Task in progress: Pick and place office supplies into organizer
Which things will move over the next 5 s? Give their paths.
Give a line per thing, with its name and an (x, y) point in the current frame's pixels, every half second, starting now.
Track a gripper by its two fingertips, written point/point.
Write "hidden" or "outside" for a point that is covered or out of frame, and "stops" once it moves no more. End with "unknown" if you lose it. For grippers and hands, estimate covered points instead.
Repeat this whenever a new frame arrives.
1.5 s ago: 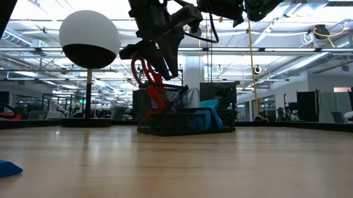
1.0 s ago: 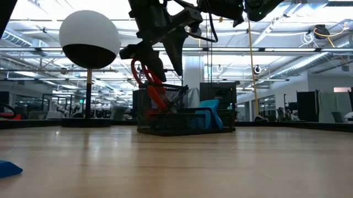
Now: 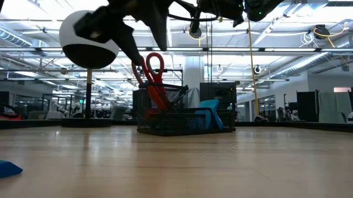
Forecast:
blue utility knife: (6, 169) (6, 169) (6, 169) (6, 169) (6, 169) hidden hidden (4, 171) (4, 171) (26, 149) (95, 95)
robot's left gripper: (144, 65)/(165, 53) (108, 49)/(134, 30) outside/(2, 43) outside outside outside outside outside outside (35, 152)/(48, 153) (92, 107)/(101, 107)

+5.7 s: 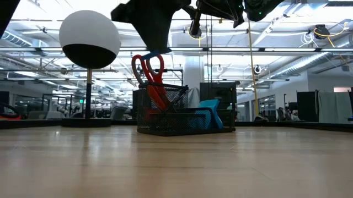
blue utility knife: (156, 54) (174, 60) (176, 62) (177, 65) (180, 78) (185, 106) (189, 123) stops
robot's left gripper: (156, 54)/(161, 52) (173, 59)/(177, 58) (177, 65)/(180, 64) (178, 66)/(182, 65) (179, 66)/(183, 65) (177, 67)/(185, 64) (170, 52)/(177, 48) outside outside outside outside
robot's right gripper: outside/(174, 1) outside/(174, 1) outside/(174, 1) outside/(174, 1) outside/(174, 1) outside/(174, 1) outside/(174, 1) outside/(174, 2) outside outside outside

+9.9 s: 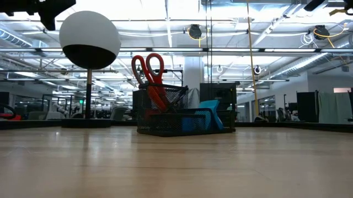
robot's left gripper: outside outside (80, 4)/outside (84, 15)/(77, 6) (87, 37)/(80, 30) (87, 50)/(80, 45) (86, 57)/(79, 52) (87, 53)/(80, 48) stops
robot's right gripper: outside outside outside outside (281, 15)/(275, 23) (280, 47)/(275, 53) (281, 52)/(275, 57) stops

